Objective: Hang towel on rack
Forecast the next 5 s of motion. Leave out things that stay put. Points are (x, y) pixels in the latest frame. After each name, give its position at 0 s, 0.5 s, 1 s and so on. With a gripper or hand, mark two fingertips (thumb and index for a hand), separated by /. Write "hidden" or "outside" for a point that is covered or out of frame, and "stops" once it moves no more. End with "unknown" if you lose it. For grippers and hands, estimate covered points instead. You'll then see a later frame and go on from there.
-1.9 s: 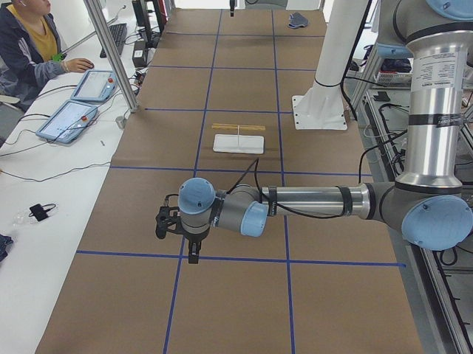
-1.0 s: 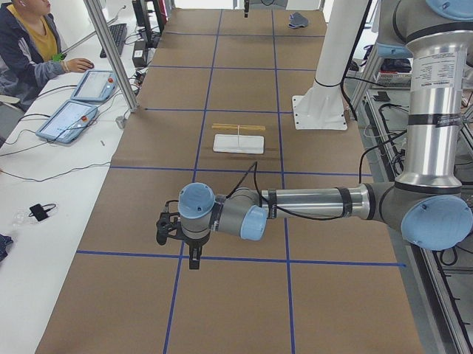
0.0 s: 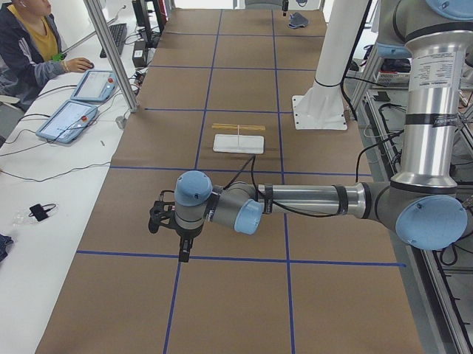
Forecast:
robot's left gripper: (185, 257)/(190, 230) (181, 253)/(187, 227) (179, 249)/(186, 224) (178, 246)/(185, 221) (176, 244)/(183, 219) (175, 242)/(182, 217) (173, 240)/(181, 216) (172, 238)/(180, 213) stops
robot's right gripper: (284, 17)/(284, 12) (288, 18)/(289, 14) (289, 18)/(291, 13) (294, 18)/(296, 13) (296, 17)/(298, 12) (296, 15)/(298, 10) (296, 12)/(299, 8) (297, 13)/(301, 10) (298, 15)/(301, 11) stops

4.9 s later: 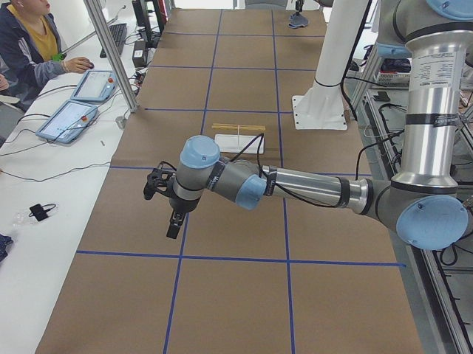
grey towel with blue edge: (298, 21) (297, 19) (294, 15) (279, 9) (258, 3) (240, 6) (224, 10) (220, 17) (215, 24) (215, 27) (215, 29)
robot's left gripper: (171, 236)/(180, 211) (171, 237)/(179, 212) (172, 237)/(180, 213) (174, 238)/(182, 213) (175, 240)/(183, 215) (176, 240)/(184, 216) (174, 236)/(182, 212) (168, 185)/(174, 163) (183, 124)/(182, 104) (203, 90)/(194, 71) (216, 77)/(203, 61)
robot's right gripper: (298, 17)/(301, 13) (299, 16)/(299, 15) (296, 9)/(296, 9) outside outside outside outside (214, 3)/(214, 3) (212, 10)/(212, 10) (213, 14)/(213, 14) (215, 17)/(215, 17)

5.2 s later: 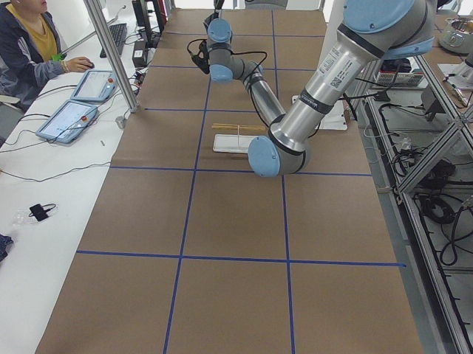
grey towel with blue edge: (215, 30) (219, 34) (223, 37) (225, 39) (228, 40) (225, 59) (223, 89) (229, 100) (238, 113) (242, 120) (241, 123)
robot's left gripper: (220, 71)/(206, 57) (224, 67)/(211, 55) (224, 65)/(211, 55) (224, 64)/(211, 54) (222, 62)/(213, 56) (219, 63)/(218, 62) (219, 70)/(218, 69) (220, 69)/(220, 68) (230, 89)/(230, 88) (234, 106)/(233, 106) (232, 121)/(232, 120)
robot's right gripper: (216, 19)/(216, 19) (220, 24)/(220, 24) (224, 26)/(224, 26) (227, 27)/(227, 26) (228, 27)/(228, 27) (227, 27)/(225, 27) (226, 26)/(220, 21) (217, 24)/(213, 18) (211, 28)/(211, 21) stops

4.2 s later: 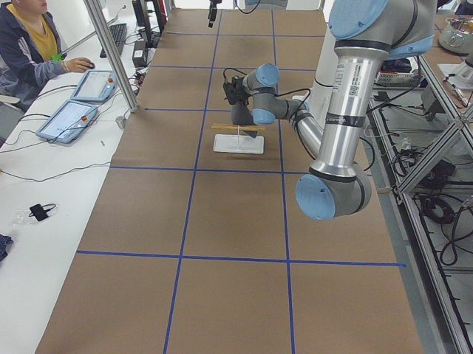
grey towel with blue edge: (243, 119) (242, 121) (240, 124) (239, 126) (239, 129) (238, 131) stops
human hand on the right: (86, 61)/(94, 65) (86, 61)/(94, 65) (86, 61)/(94, 65) (86, 61)/(94, 65) (86, 61)/(94, 65) (86, 61)/(94, 65) (86, 61)/(94, 65) (85, 61)/(93, 64) (85, 61)/(93, 64) (82, 61)/(89, 65) (72, 60)/(78, 64)
robot's left gripper: (233, 96)/(232, 96) (234, 112)/(233, 112) (230, 125)/(230, 124) (228, 132)/(228, 131) (228, 137)/(227, 137) (229, 144)/(228, 143) (231, 148)/(226, 142) (229, 158)/(219, 141) (206, 183)/(202, 162) (192, 236)/(197, 213) (193, 252)/(200, 229)
robot's right gripper: (210, 28)/(210, 21) (209, 28)/(209, 20) (209, 27)/(209, 19) (208, 27)/(209, 19) (208, 27)/(208, 19) (208, 29)/(209, 21) (211, 31)/(212, 23) (214, 31)/(215, 22) (217, 26)/(217, 17) (222, 17)/(222, 10) (227, 16)/(226, 9)

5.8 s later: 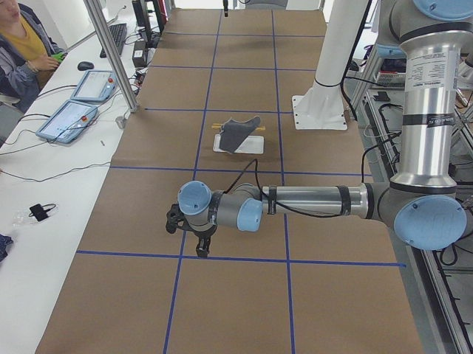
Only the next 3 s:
human hand on the right: (56, 59)/(60, 63) (56, 55)/(60, 59) (56, 52)/(61, 54) (57, 49)/(62, 50) (60, 55)/(65, 56) (62, 57)/(67, 59) (63, 57)/(68, 59)
robot's left gripper: (207, 251)/(212, 226) (201, 244)/(207, 220) (198, 241)/(205, 217) (198, 240)/(205, 216) (199, 239)/(206, 214) (197, 237)/(204, 212) (195, 233)/(203, 209)

